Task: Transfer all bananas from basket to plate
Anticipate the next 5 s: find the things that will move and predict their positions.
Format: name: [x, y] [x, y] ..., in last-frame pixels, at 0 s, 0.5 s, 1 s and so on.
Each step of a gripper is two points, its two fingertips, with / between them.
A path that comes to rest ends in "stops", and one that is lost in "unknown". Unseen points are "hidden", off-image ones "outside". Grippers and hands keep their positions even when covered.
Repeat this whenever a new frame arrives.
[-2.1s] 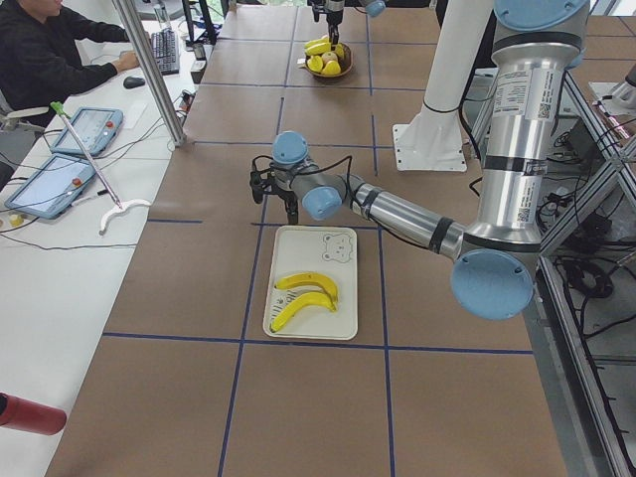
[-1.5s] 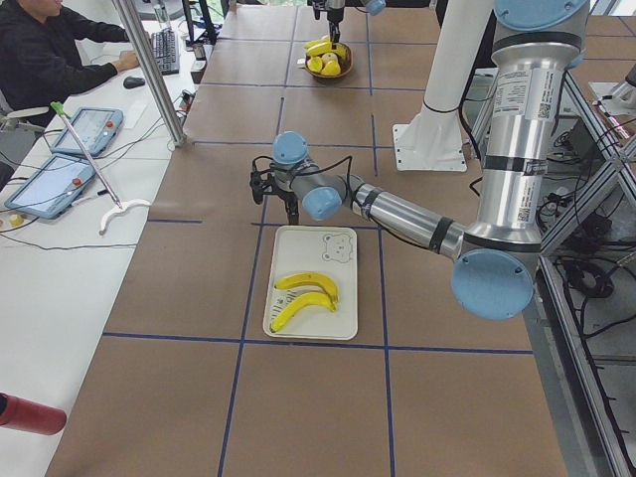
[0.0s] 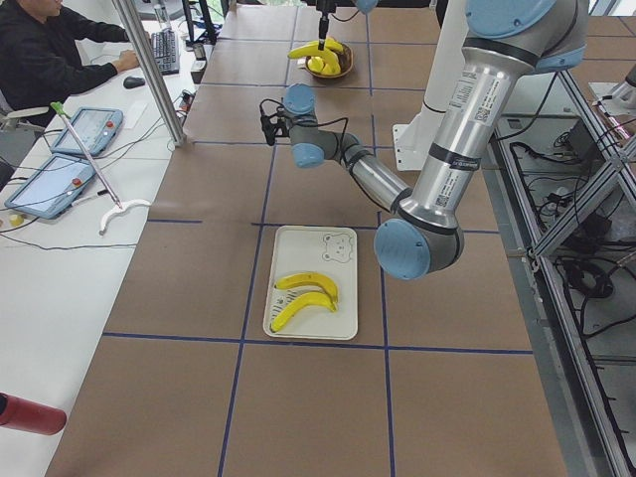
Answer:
yellow banana: [315, 54] [328, 78] [335, 86] [340, 92] [346, 97] [347, 98] [347, 97] [341, 105] [315, 139] [299, 179] [306, 239]
robot's left gripper: [297, 156]/[290, 132] [301, 119]/[293, 94] [315, 107]/[307, 82] [325, 105]/[317, 81] [336, 107]/[329, 83] [338, 106]/[332, 84] [337, 100]/[334, 90] [335, 101]/[333, 91] [313, 126]/[311, 116] [283, 183]/[282, 173] [292, 244]/[289, 235]
robot's right gripper: [321, 48]/[321, 48] [332, 74]/[332, 73] [351, 89]/[349, 89] [356, 94]/[354, 94] [356, 94]/[354, 94] [356, 94]/[354, 94] [357, 92]/[355, 92] [358, 86]/[354, 87] [353, 83]/[350, 84] [346, 81]/[343, 81] [340, 78]/[339, 77]

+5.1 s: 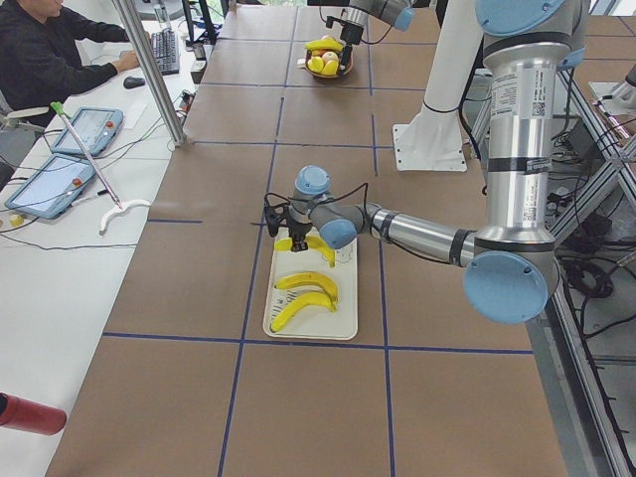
yellow banana: [307, 246] [310, 255] [307, 257] [304, 258] stops
robot's left gripper: [293, 248]/[291, 239] [297, 261]/[294, 249] [303, 247]/[297, 222] [308, 212]/[301, 187] [311, 192]/[304, 167] [312, 187]/[305, 162] stops
robot's right gripper: [340, 77]/[338, 76] [335, 72]/[335, 70] [326, 58]/[326, 54] [326, 47]/[325, 39] [324, 41]/[323, 30] [325, 38]/[327, 25] [329, 41]/[331, 26] [332, 47]/[333, 32] stops

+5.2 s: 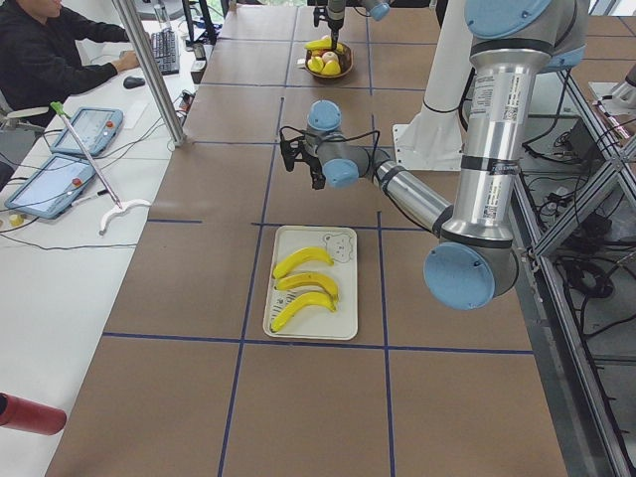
yellow banana: [323, 45] [323, 45] [323, 45] [322, 38] [321, 29] [320, 33] [318, 51] [320, 67] [334, 83] [341, 90] [342, 91]
robot's left gripper: [315, 186]/[308, 162] [314, 187]/[308, 162] [315, 187]/[308, 163] [315, 187]/[308, 163] [315, 188]/[308, 163] [315, 187]/[308, 163] [315, 168]/[307, 144] [313, 137]/[303, 112] [317, 115]/[307, 90] [328, 106]/[319, 81] [336, 102]/[328, 78]
robot's right gripper: [334, 48]/[334, 37] [334, 48]/[335, 38] [334, 48]/[335, 38] [333, 46]/[334, 40] [332, 36]/[332, 30] [328, 27]/[328, 23] [322, 44]/[322, 42] [331, 68]/[331, 68] [346, 80]/[345, 82] [353, 89]/[351, 91] [354, 90]/[352, 93]

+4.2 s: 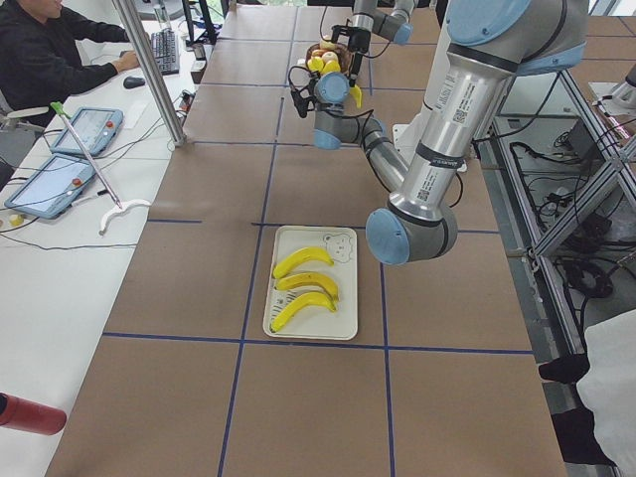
yellow banana: [340, 89] [341, 91] [343, 92] [343, 95] [336, 108] [329, 122] [315, 160] [307, 194] [309, 214] [311, 234] hidden
robot's left gripper: [322, 109]/[313, 84] [333, 104]/[324, 80] [337, 101]/[328, 77] [335, 97]/[330, 81] [334, 96]/[331, 86] [326, 107]/[323, 98] [301, 164]/[299, 155] [303, 215]/[301, 207] [306, 234]/[303, 223] [307, 233]/[302, 211] [294, 244]/[294, 220]
robot's right gripper: [351, 86]/[349, 89] [354, 90]/[352, 92] [354, 90]/[353, 93] [354, 90]/[353, 92] [355, 89]/[352, 93] [353, 84]/[350, 90] [338, 78]/[336, 82] [329, 76]/[329, 78] [326, 75]/[326, 76] [315, 66]/[316, 64] [302, 39]/[300, 31]

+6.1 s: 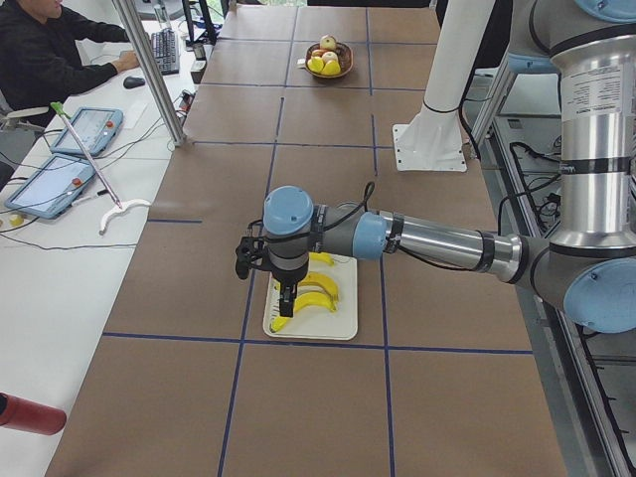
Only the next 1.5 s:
robot's left gripper: [292, 319]/[296, 284] [300, 336]/[304, 300] stops

